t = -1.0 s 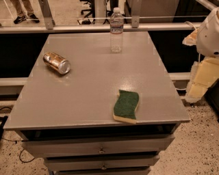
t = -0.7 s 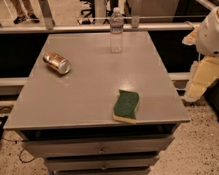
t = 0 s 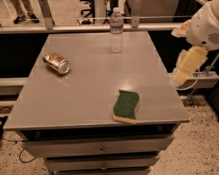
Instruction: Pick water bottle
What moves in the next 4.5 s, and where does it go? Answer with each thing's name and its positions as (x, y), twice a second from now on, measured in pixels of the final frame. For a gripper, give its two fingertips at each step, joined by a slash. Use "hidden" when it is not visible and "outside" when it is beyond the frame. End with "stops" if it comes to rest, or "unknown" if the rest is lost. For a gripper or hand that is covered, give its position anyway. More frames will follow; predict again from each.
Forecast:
robot gripper: (174, 84)/(172, 33) (155, 68)/(160, 26) (139, 59)/(148, 24) (130, 56)/(143, 23) (121, 52)/(137, 21) (113, 48)/(132, 20) (109, 43)/(127, 21) (107, 40)/(121, 25) (109, 37)/(112, 30) (110, 35)/(113, 29)

